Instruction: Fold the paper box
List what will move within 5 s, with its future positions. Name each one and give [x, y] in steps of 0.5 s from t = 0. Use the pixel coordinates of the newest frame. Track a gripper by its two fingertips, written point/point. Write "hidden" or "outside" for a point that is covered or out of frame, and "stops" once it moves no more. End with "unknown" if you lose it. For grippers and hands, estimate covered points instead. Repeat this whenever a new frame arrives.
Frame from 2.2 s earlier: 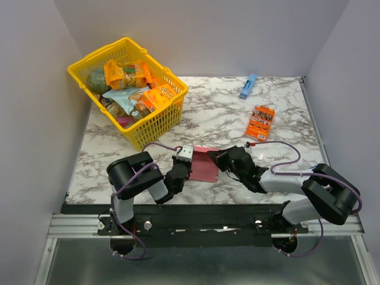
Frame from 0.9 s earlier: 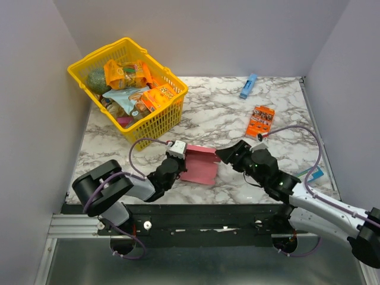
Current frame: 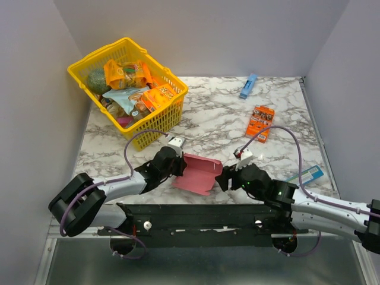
pink paper box: [198, 173] [198, 173] [196, 172] [192, 169] [189, 166] stops
robot's left gripper: [186, 164]/[186, 164] [185, 164]/[186, 164] [183, 163]/[183, 163] [182, 159]/[182, 159] [171, 157]/[171, 157] [171, 158]/[171, 158] stops
robot's right gripper: [216, 176]/[230, 170] [219, 170]/[226, 168] [218, 168]/[218, 168] [214, 168]/[214, 168] [212, 169]/[228, 168] [201, 153]/[213, 156] [194, 156]/[203, 158] [196, 153]/[204, 155] [194, 152]/[202, 154] [193, 151]/[197, 153] [193, 153]/[198, 156]

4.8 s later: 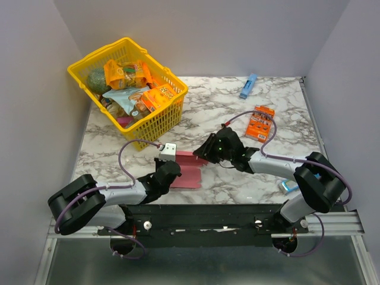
robot's right gripper: [194, 153]/[198, 156] [192, 152]/[195, 155] [191, 151]/[191, 151] [190, 149]/[190, 149] [199, 162]/[206, 165] [202, 165]/[209, 167] [204, 165]/[211, 166] [202, 161]/[207, 162] [201, 160]/[203, 160] [197, 160]/[198, 160] [198, 163]/[208, 164]

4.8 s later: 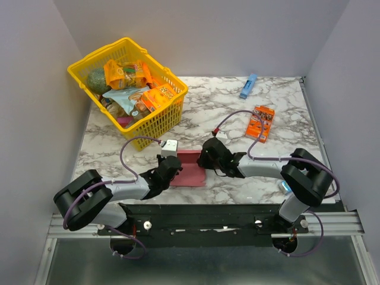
robot's left gripper: [173, 159]/[173, 159] [174, 159]/[174, 159] [174, 159]/[174, 159] [175, 158]/[175, 158] [174, 158]/[174, 158] [181, 159]/[181, 159] stops
robot's right gripper: [197, 161]/[203, 162] [213, 155]/[226, 156] [215, 155]/[225, 157] [202, 162]/[213, 164] [207, 165]/[218, 167] [217, 167]/[223, 166] [218, 166]/[223, 163] [211, 172]/[216, 168] [204, 171]/[209, 167] [205, 165]/[210, 162] [205, 159]/[211, 157]

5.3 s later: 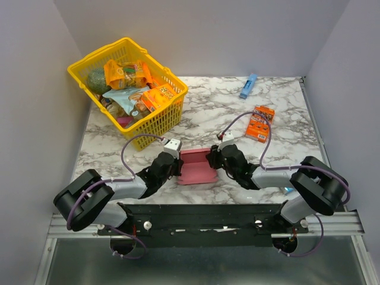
pink paper box: [197, 166] [197, 164] [197, 163] [196, 162] [197, 164] [197, 169] [198, 174] [201, 175] [205, 172] [211, 170] [213, 170]
robot's left gripper: [183, 161]/[183, 161] [182, 159]/[182, 159] [179, 157]/[179, 157] [178, 157]/[178, 157] [181, 156]/[181, 156] [180, 158]/[180, 158] [189, 165]/[189, 165] [192, 165]/[192, 165] [193, 146]/[207, 155] [188, 122]/[206, 128] [169, 155]/[185, 158]
robot's right gripper: [207, 155]/[211, 154] [211, 154]/[211, 154] [210, 153]/[210, 153] [211, 154]/[211, 154] [212, 155]/[219, 156] [206, 166]/[220, 161] [207, 164]/[218, 158] [208, 167]/[213, 164] [215, 165]/[215, 165] [215, 170]/[226, 169] [226, 158]/[239, 160]

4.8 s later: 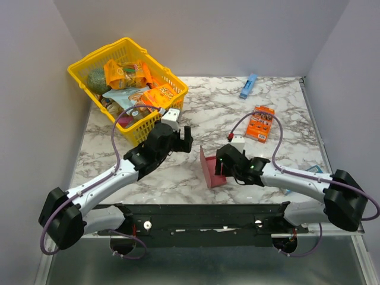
robot's left gripper: [173, 134]/[192, 138] [174, 167]/[189, 169] [202, 150]/[214, 154] [186, 124]/[201, 129] [175, 158]/[187, 164] [185, 169]/[195, 176] [190, 167]/[196, 172] [194, 169]/[195, 170] [193, 169]/[193, 169] [194, 165]/[194, 165] [197, 165]/[197, 165]
robot's right gripper: [217, 167]/[231, 167] [232, 171]/[245, 172] [213, 188]/[226, 186] [221, 164]/[236, 163] [223, 159]/[235, 155] [221, 160]/[229, 156] [221, 160]/[228, 157] [222, 160]/[226, 158] [222, 162]/[223, 162] [222, 163]/[222, 163] [225, 160]/[225, 160]

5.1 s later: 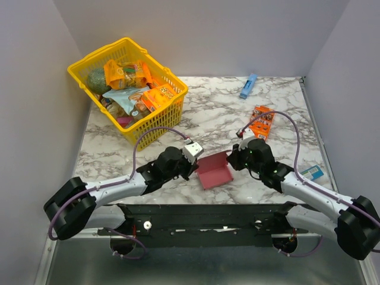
pink paper box: [214, 170] [217, 173] [216, 173] [215, 172] [215, 172] [211, 169] [206, 167] [208, 163] [208, 165] [208, 168] [210, 171]
robot's left gripper: [198, 166]/[198, 166] [200, 171]/[200, 171] [198, 168]/[198, 168] [197, 168]/[197, 168] [197, 169]/[197, 169] [198, 160]/[198, 160] [196, 151]/[196, 151] [196, 153]/[196, 153] [195, 156]/[195, 156] [196, 157]/[196, 157] [200, 164]/[200, 164]
robot's right gripper: [227, 158]/[227, 158] [230, 154]/[237, 151] [225, 159]/[232, 154] [225, 159]/[228, 157] [228, 159]/[228, 159] [227, 160]/[227, 160] [220, 166]/[220, 166] [223, 158]/[223, 158] [220, 161]/[220, 161] [219, 166]/[219, 166] [222, 175]/[222, 175]

